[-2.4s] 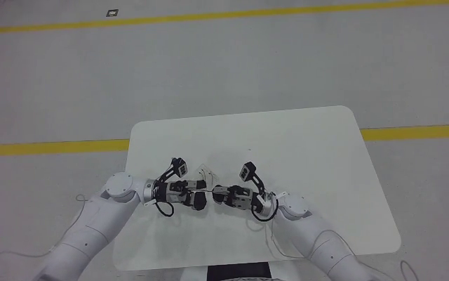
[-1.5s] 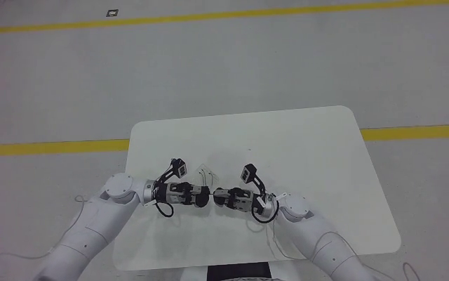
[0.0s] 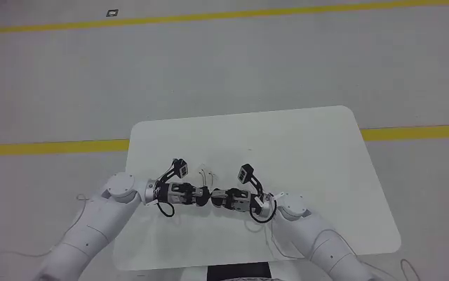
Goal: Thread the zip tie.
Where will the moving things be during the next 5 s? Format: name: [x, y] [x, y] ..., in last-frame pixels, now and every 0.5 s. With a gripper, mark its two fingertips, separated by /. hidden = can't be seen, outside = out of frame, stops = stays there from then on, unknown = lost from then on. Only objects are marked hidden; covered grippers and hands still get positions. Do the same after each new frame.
black zip tie: [201, 195] [201, 195] [198, 192] [191, 185] [181, 175] [170, 155] [154, 144] [137, 137] [126, 133] stops
robot's left gripper: [209, 195]/[209, 194] [209, 196]/[209, 195] [206, 194]/[206, 193] [207, 190]/[207, 190] [190, 174]/[190, 174] [183, 157]/[183, 157] [155, 134]/[155, 134] [134, 130]/[133, 129] stops
robot's right gripper: [210, 194]/[210, 194] [210, 194]/[210, 195] [226, 179]/[218, 202] [228, 178]/[219, 203] [228, 178]/[219, 203] [228, 178]/[219, 203] [228, 178]/[219, 203] [228, 178]/[219, 203] [205, 181]/[215, 201] [196, 183]/[214, 198] [189, 179]/[216, 187]

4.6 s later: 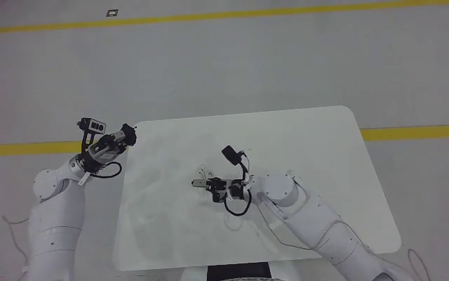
robot's right gripper: [192, 182]/[215, 194] [189, 179]/[216, 187] [178, 177]/[209, 179] [175, 179]/[208, 178] [176, 183]/[210, 178] [183, 180]/[204, 176] [188, 179]/[204, 176] [189, 182]/[207, 178] [193, 186]/[209, 182] [197, 183]/[206, 181] [198, 181]/[207, 179]

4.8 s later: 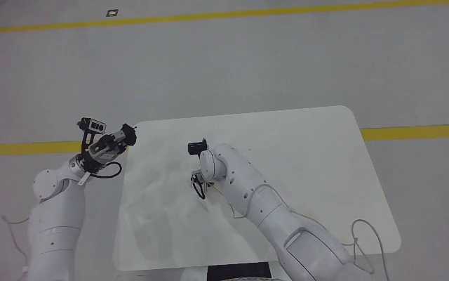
robot's right gripper: [197, 182]/[207, 180] [201, 180]/[207, 179] [201, 179]/[207, 178] [201, 180]/[207, 179] [202, 181]/[207, 179] [201, 178]/[207, 176] [203, 177]/[209, 175] [205, 179]/[211, 177] [206, 178]/[211, 177] [205, 176]/[205, 176] [202, 174]/[203, 174]

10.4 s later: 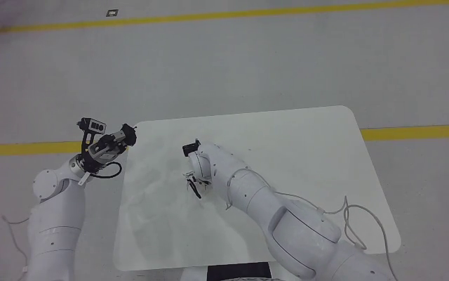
robot's right gripper: [203, 180]/[203, 180] [198, 176]/[198, 175] [195, 173]/[196, 173] [197, 175]/[198, 175] [194, 173]/[195, 173] [195, 169]/[196, 169] [195, 169]/[195, 169] [190, 171]/[197, 169] [189, 171]/[199, 168] [190, 173]/[197, 171] [193, 173]/[200, 171]

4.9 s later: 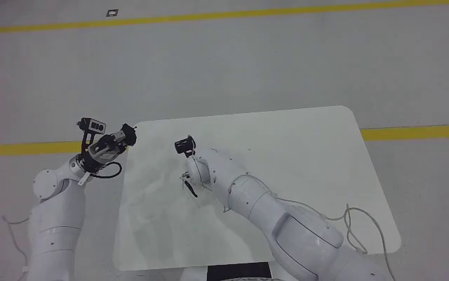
robot's right gripper: [192, 174]/[199, 171] [194, 176]/[201, 173] [196, 177]/[202, 174] [199, 178]/[204, 175] [201, 180]/[205, 178] [201, 180]/[204, 178] [197, 172]/[198, 172] [189, 165]/[189, 165] [189, 163]/[190, 163] [178, 145]/[178, 145] [170, 137]/[170, 137]

